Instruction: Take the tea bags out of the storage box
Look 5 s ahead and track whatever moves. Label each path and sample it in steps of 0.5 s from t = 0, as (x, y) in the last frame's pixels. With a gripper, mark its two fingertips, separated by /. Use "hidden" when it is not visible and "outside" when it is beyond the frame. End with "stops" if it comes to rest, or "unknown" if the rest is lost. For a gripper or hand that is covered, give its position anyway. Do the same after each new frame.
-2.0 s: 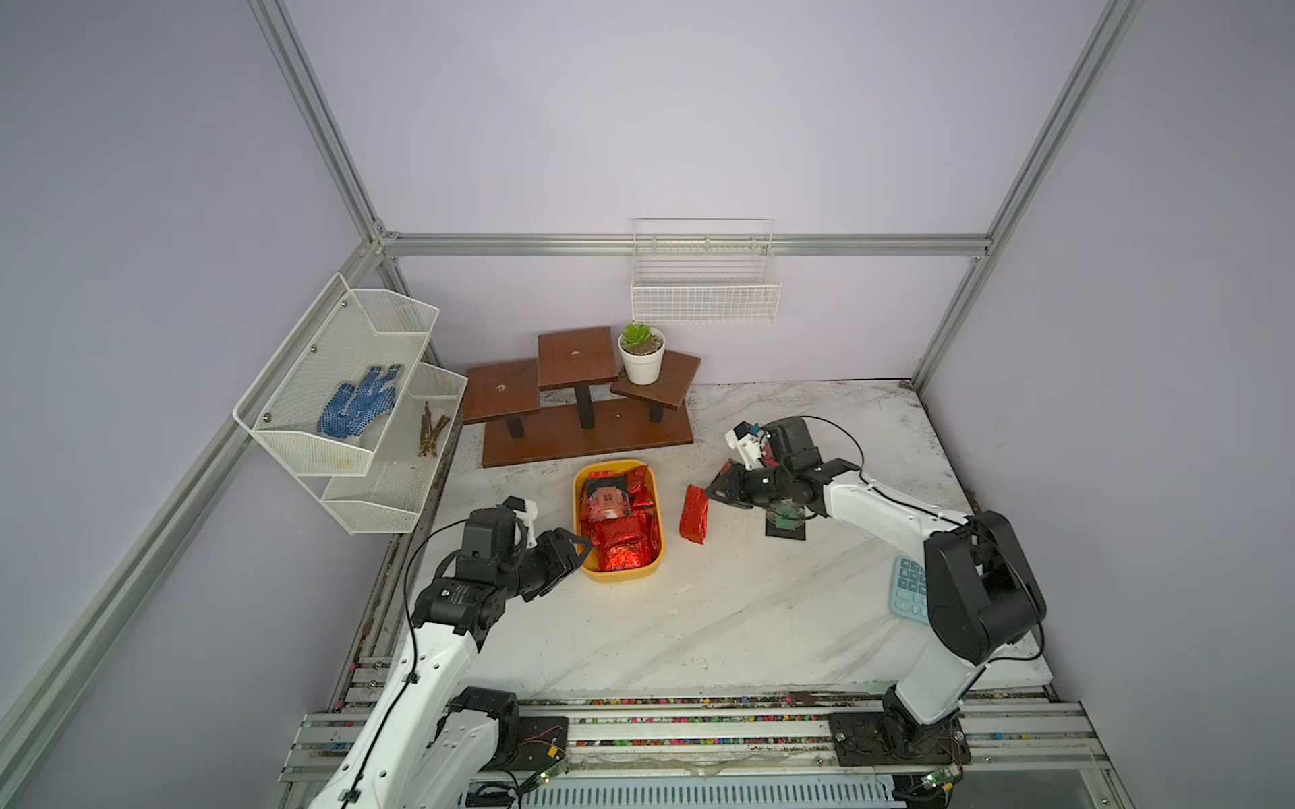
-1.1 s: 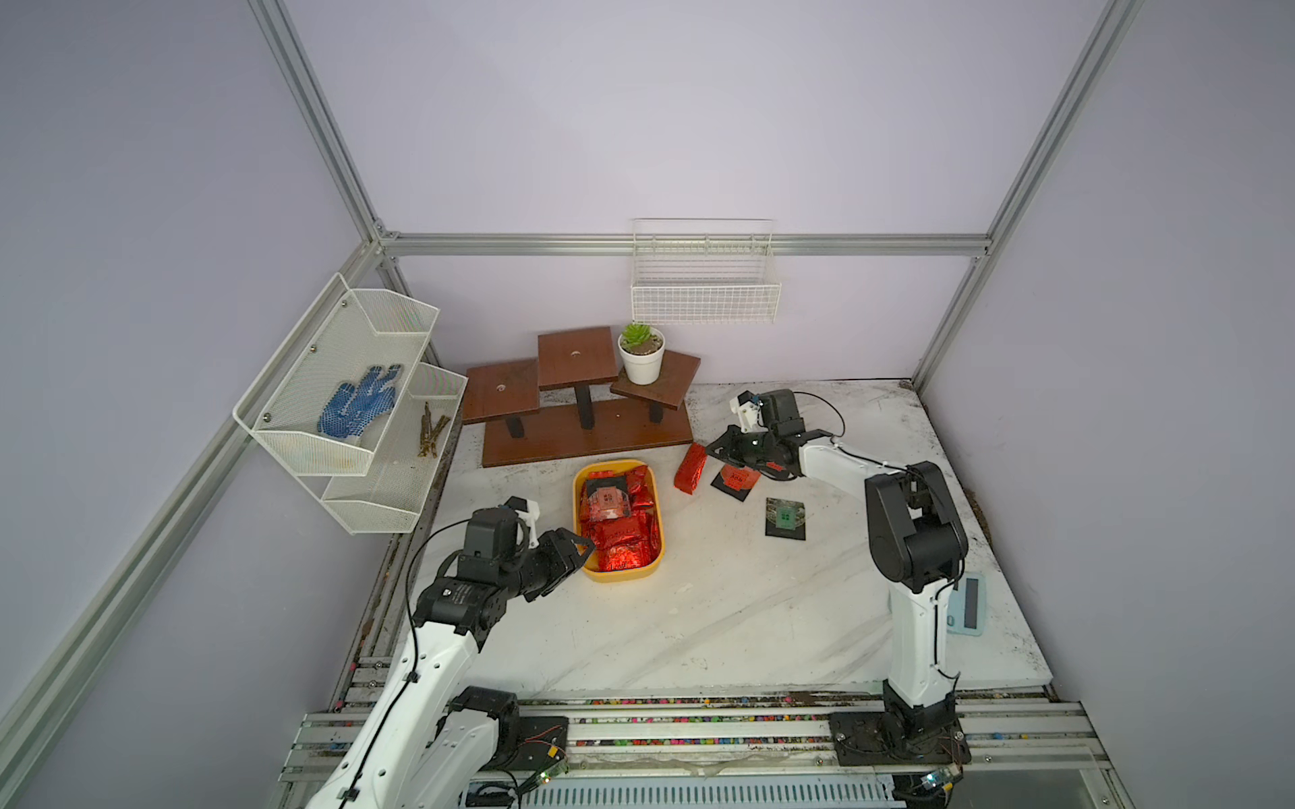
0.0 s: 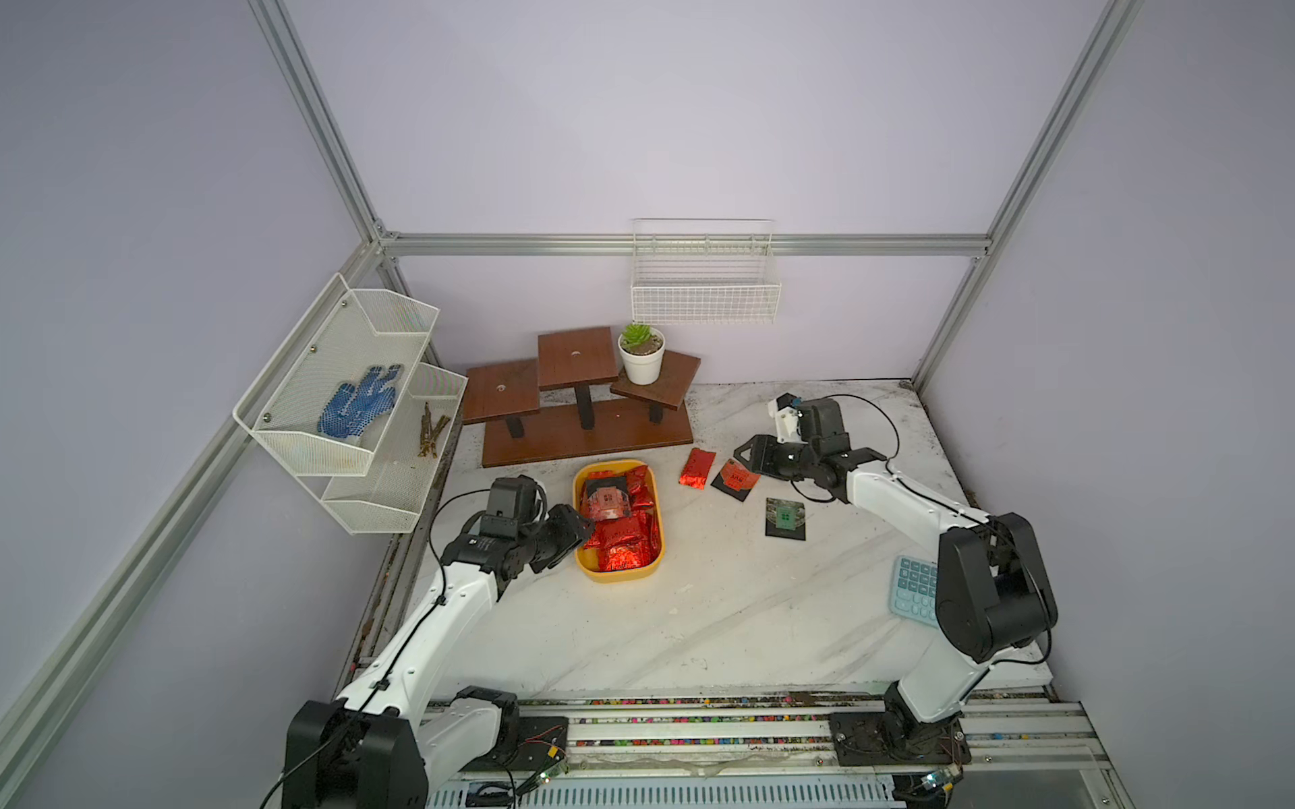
left gripper: (583, 542)/(591, 528) (603, 528)/(611, 514) (610, 524)/(615, 508) (614, 524)/(614, 507) (614, 523)/(610, 506) (612, 521)/(609, 506) (601, 525)/(601, 511) (584, 534)/(588, 520) (575, 543)/(581, 528) (573, 544)/(579, 530) (571, 552)/(577, 536)
right gripper: (732, 451)/(736, 461) (736, 465)/(741, 475) (739, 470)/(743, 480) (741, 471)/(745, 481) (741, 471)/(745, 481) (741, 471)/(745, 481) (701, 474)/(705, 485) (635, 479)/(639, 491) (609, 492)/(613, 504) stops

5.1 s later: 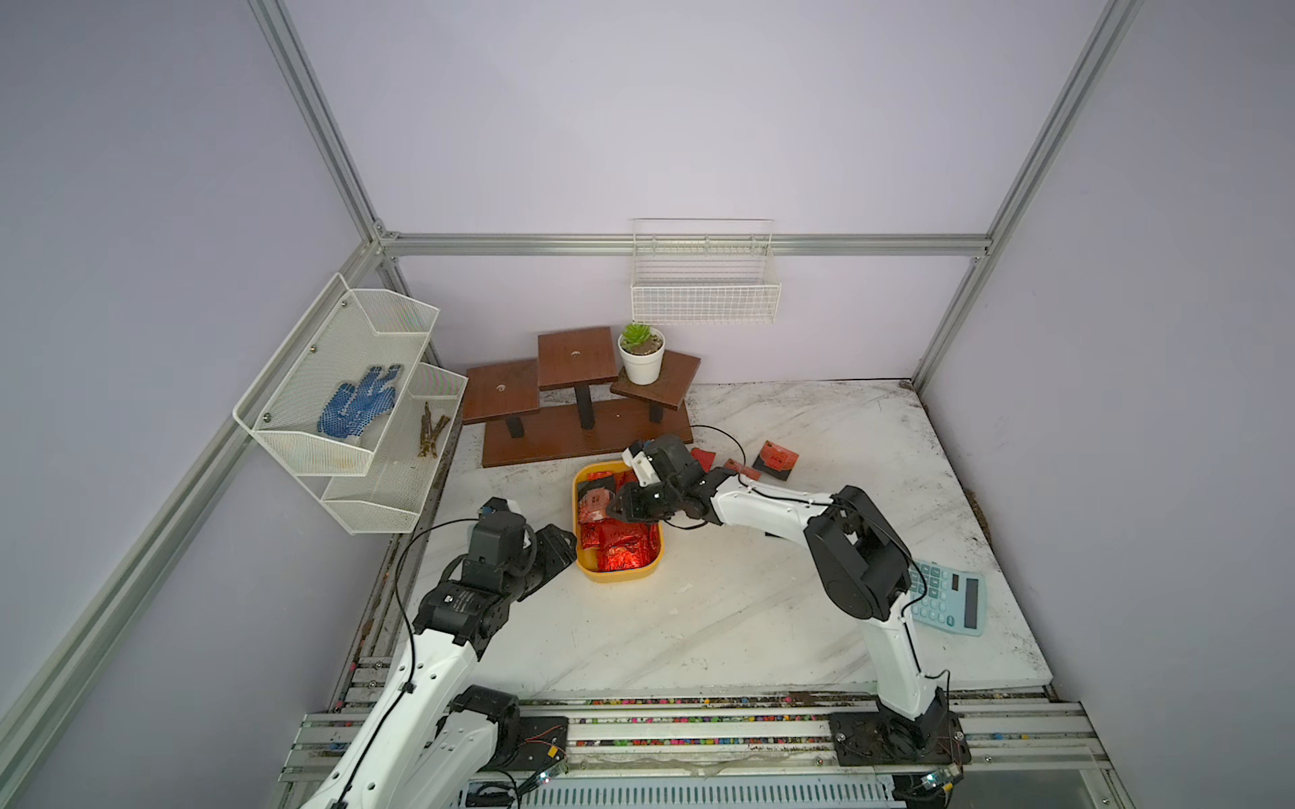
black and pink tea bag: (597, 500) (595, 498) (613, 487) (668, 475) (740, 467) (811, 459) (834, 463) stops
left gripper: (571, 554)/(577, 538) (569, 554)/(575, 538) (575, 557)/(581, 542) (589, 555)/(596, 541) (606, 550)/(614, 536) (624, 545)/(632, 531) (622, 545)/(630, 531) (606, 545)/(613, 531) (582, 547)/(588, 533) (571, 554)/(578, 540) (569, 560)/(576, 545)
right gripper: (605, 502)/(609, 514) (605, 506)/(608, 512) (626, 496)/(627, 500) (679, 483)/(680, 487) (746, 476)/(747, 480) (812, 469)/(814, 473) (843, 464)/(845, 472) (832, 458)/(834, 471) (756, 455)/(758, 469) (689, 462)/(691, 474) (667, 468)/(670, 480)

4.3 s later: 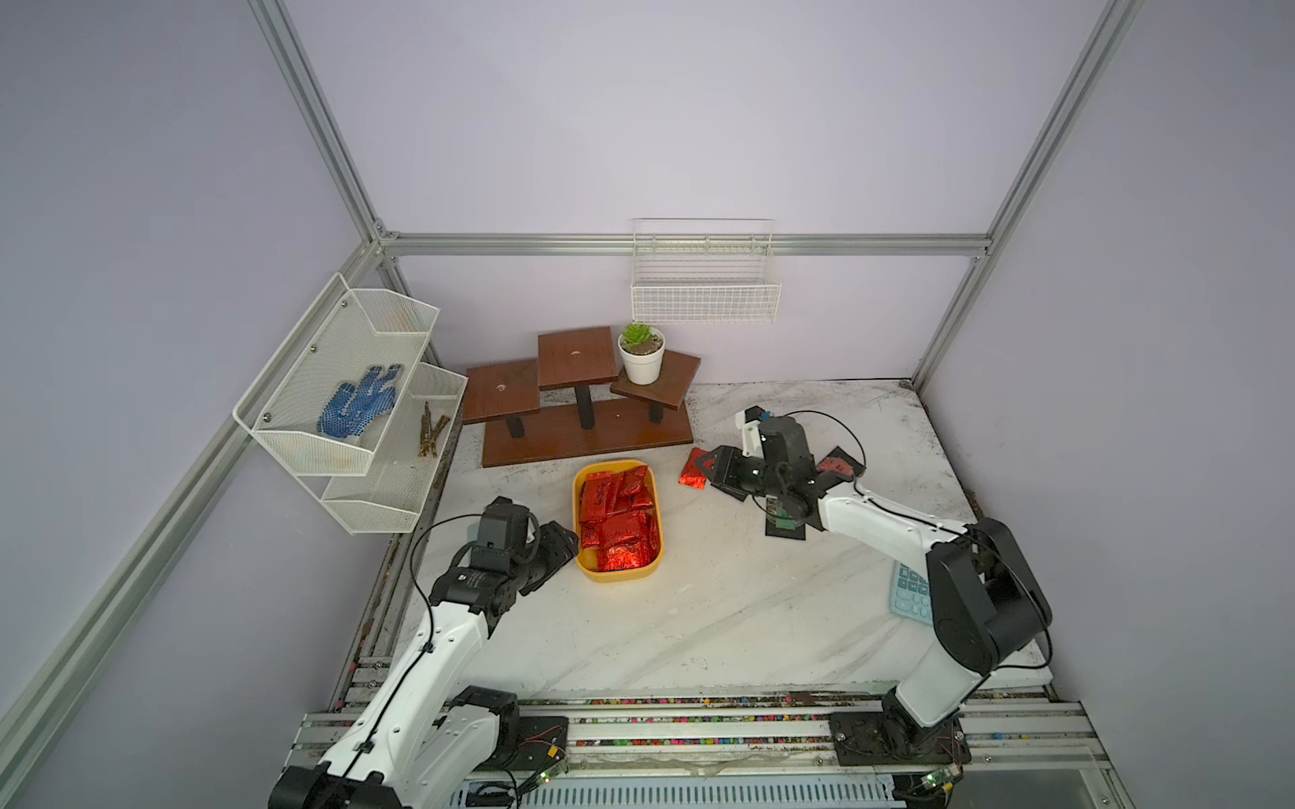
red foil tea bag: (635, 487) (635, 487) (635, 487) (638, 486) (650, 477) (662, 468) (694, 473) (706, 504) (699, 518) stops
left gripper: (573, 552)/(579, 538) (570, 558)/(577, 543) (567, 564)/(574, 548) (566, 568)/(574, 552) (572, 567)/(580, 550) (579, 565)/(587, 549) (598, 564)/(606, 548) (612, 562)/(620, 546) (597, 555)/(603, 540) (581, 550)/(587, 536) (569, 547)/(577, 532)
right gripper: (698, 459)/(700, 471) (676, 466)/(678, 478) (653, 472)/(657, 484) (639, 477)/(643, 488) (656, 473)/(659, 482) (673, 469)/(674, 475) (708, 478)/(708, 482) (724, 508)/(724, 512) (722, 516)/(722, 525) (727, 493)/(728, 505) (686, 472)/(688, 484)

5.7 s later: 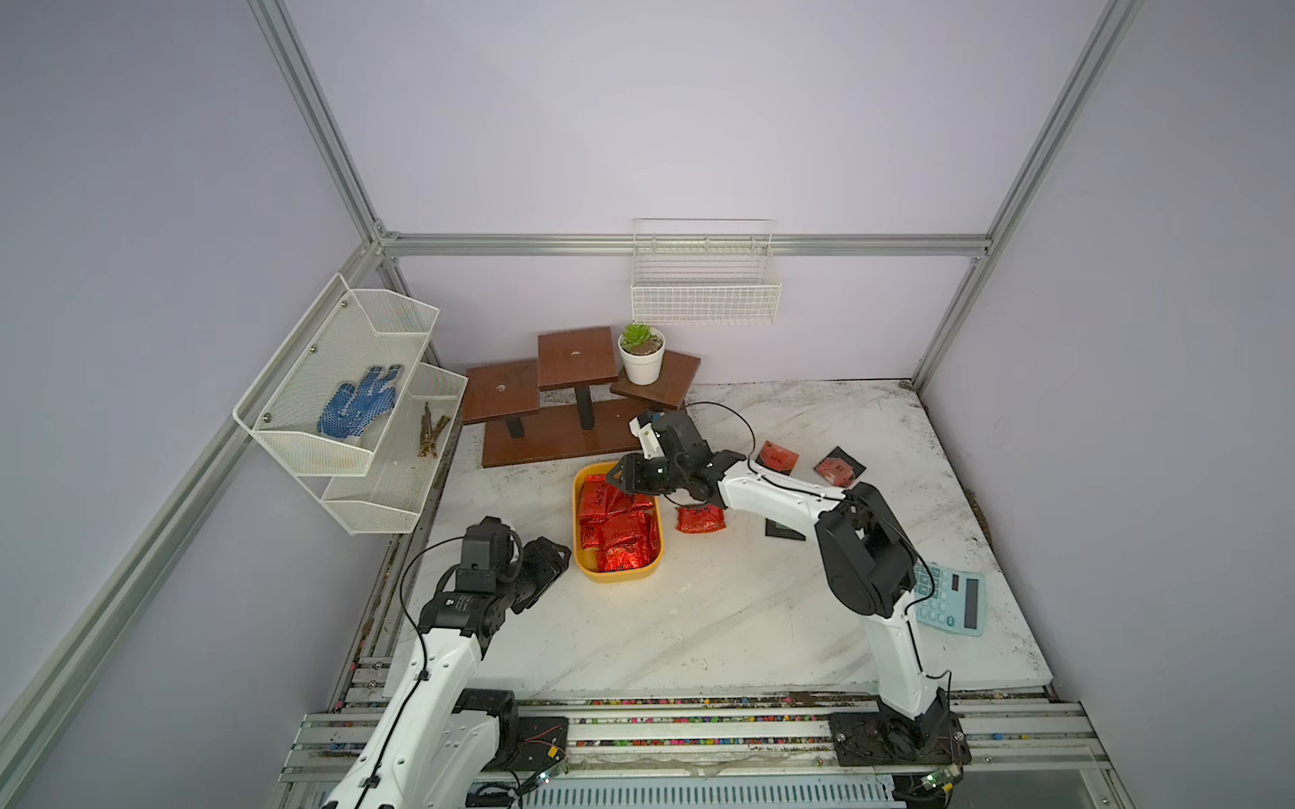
red foil tea bag: (595, 500) (595, 500) (592, 501) (597, 499) (646, 475) (701, 506) (717, 566) (704, 575) stops
left gripper: (563, 566)/(571, 550) (563, 576)/(571, 560) (563, 580)/(571, 564) (563, 580)/(571, 564) (580, 566)/(588, 551) (611, 551)/(619, 537) (617, 546)/(625, 532) (614, 548)/(622, 534) (601, 550)/(609, 535) (587, 551)/(595, 536) (577, 557)/(585, 541)
right gripper: (605, 473)/(609, 485) (602, 482)/(606, 494) (600, 489)/(603, 498) (607, 488)/(607, 493) (654, 470)/(654, 474) (711, 501)/(711, 505) (727, 561)/(727, 565) (714, 570)/(715, 575) (701, 542)/(703, 549) (689, 509)/(691, 518) (661, 494)/(663, 505)

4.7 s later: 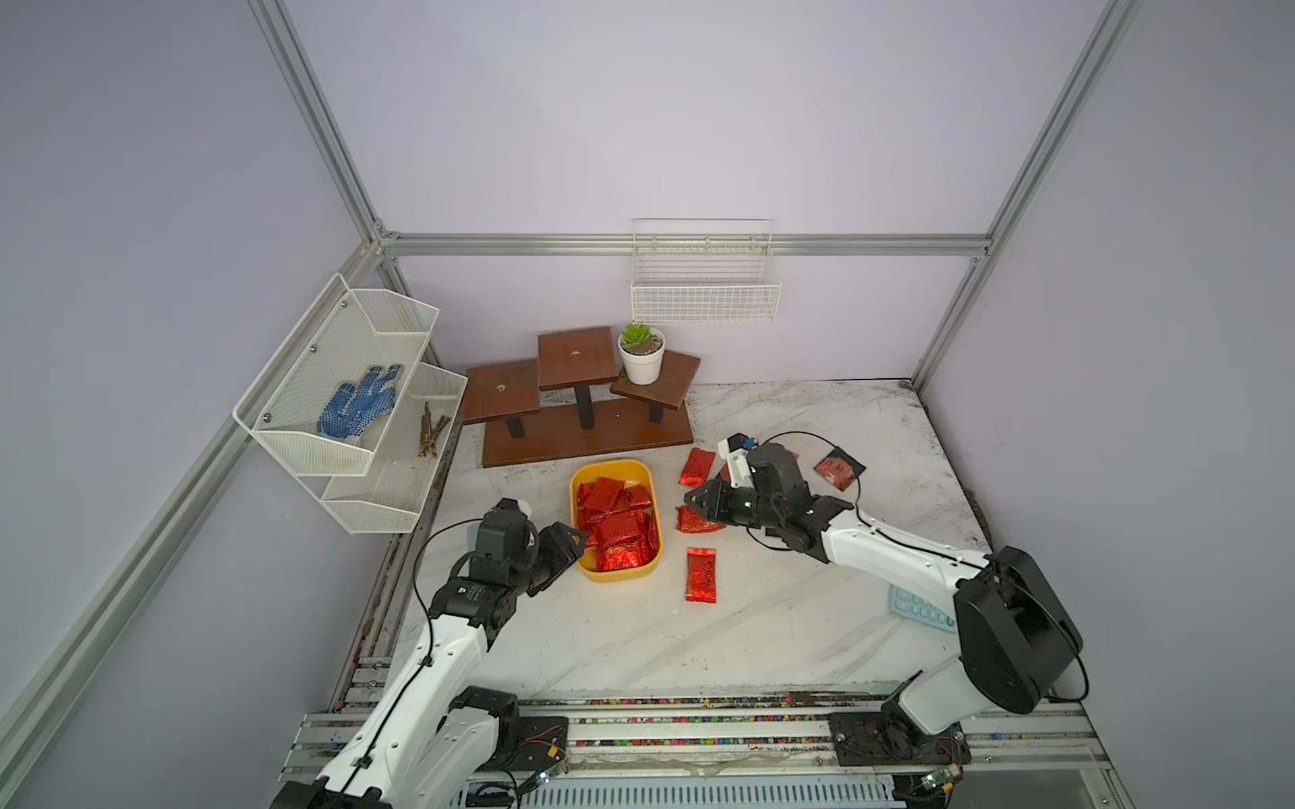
red foil tea bag: (605, 500) (605, 500) (605, 500) (605, 500) (604, 500) (600, 500) (594, 500) (592, 496) (597, 481) (670, 493) (726, 560)
left gripper: (581, 552)/(589, 536) (575, 560)/(583, 544) (569, 568)/(577, 552) (567, 569)/(576, 553) (567, 571)/(575, 555) (567, 573)/(575, 557) (567, 575)/(575, 559) (566, 576)/(574, 559) (564, 572)/(573, 556) (585, 568)/(593, 552) (607, 560)/(615, 544)
right gripper: (684, 496)/(686, 506) (645, 493)/(647, 505) (607, 491)/(609, 504) (607, 491)/(610, 504) (607, 491)/(611, 504) (605, 491)/(609, 503) (603, 492)/(606, 501) (603, 492)/(604, 496) (609, 479)/(609, 483) (682, 489)/(682, 493) (739, 558)/(739, 562)

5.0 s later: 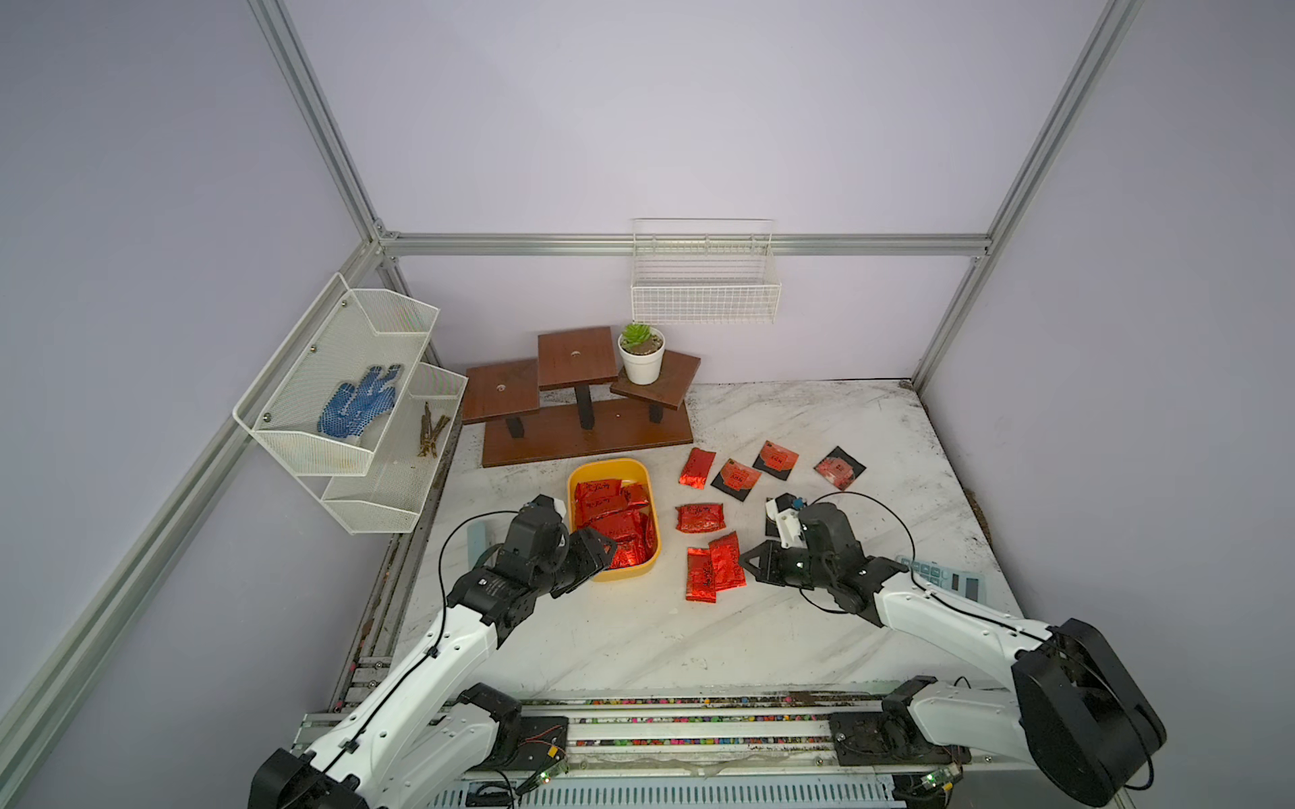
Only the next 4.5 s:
red foil tea bag: (726, 560) (733, 569) (740, 577) stops
red foil tea bag: (615, 528) (615, 528) (615, 528) (615, 528) hidden hidden hidden hidden hidden (749, 502)
left gripper: (607, 560)/(615, 544) (605, 548)/(613, 533) (604, 537)/(612, 522) (616, 535)/(623, 522) (635, 545)/(647, 537) (641, 539)/(654, 533) (648, 538)/(656, 533) (649, 535)/(653, 531) (671, 527)/(674, 522) (725, 516)/(727, 510)
right gripper: (739, 558)/(739, 562) (749, 559)/(750, 566) (759, 560)/(762, 571) (761, 540)/(765, 552) (753, 530)/(759, 542) (753, 530)/(759, 542) (753, 530)/(759, 542) (754, 526)/(760, 539) (769, 513)/(775, 527) (799, 495)/(805, 507)

